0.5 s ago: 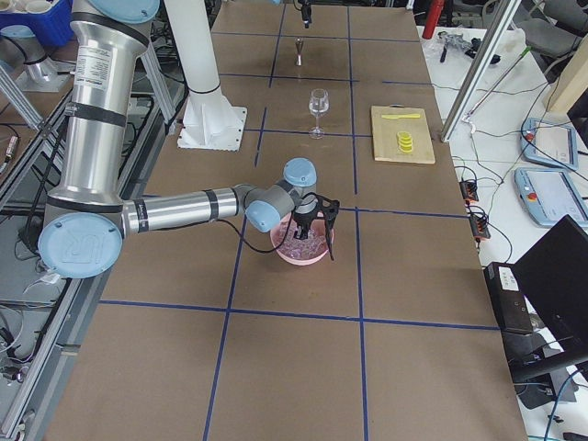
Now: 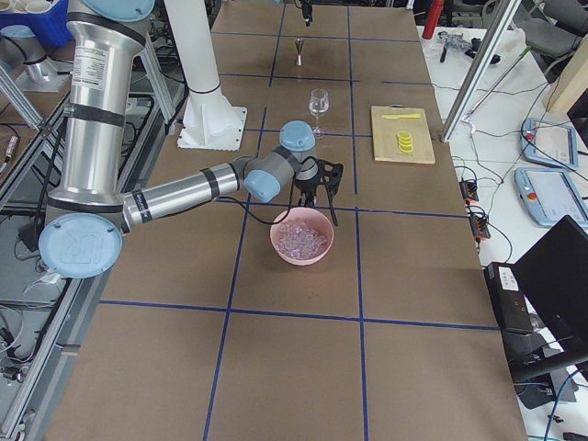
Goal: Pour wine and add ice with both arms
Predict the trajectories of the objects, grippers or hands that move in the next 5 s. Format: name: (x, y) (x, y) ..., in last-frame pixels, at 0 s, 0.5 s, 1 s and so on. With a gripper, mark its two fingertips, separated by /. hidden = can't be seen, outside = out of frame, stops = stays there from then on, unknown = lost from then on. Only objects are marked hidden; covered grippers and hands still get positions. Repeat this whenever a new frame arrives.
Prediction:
clear ice cube: (307, 204) (306, 167) (306, 129) (307, 100) (314, 94) (318, 93) (318, 100) (319, 108) stops
robot's left gripper: (308, 23)/(306, 28) (311, 21)/(308, 26) (322, 11)/(319, 18) (330, 2)/(327, 10) (328, 1)/(325, 9) (327, 1)/(324, 9) (327, 1)/(325, 9) outside/(325, 8) outside/(325, 6) outside outside
robot's right gripper: (313, 197)/(311, 203) (320, 148)/(318, 153) (315, 111)/(312, 116) (309, 93)/(306, 97) (316, 86)/(313, 90) (320, 86)/(317, 90) (321, 84)/(314, 95) (326, 91)/(313, 109) (344, 132)/(335, 152) (355, 174)/(351, 197) (341, 224)/(347, 251)

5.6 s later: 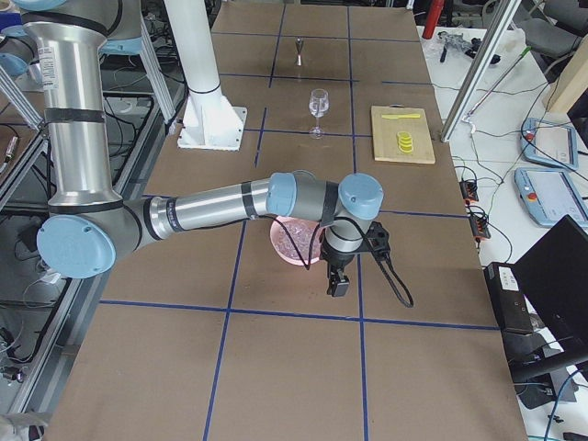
robot's right gripper: (323, 259)/(331, 290) (320, 293)/(329, 326) (319, 291)/(327, 324) (319, 289)/(327, 323) (323, 287)/(332, 320) (331, 294)/(339, 327) (338, 285)/(344, 316) (333, 265)/(337, 295) (326, 268)/(333, 298) stops

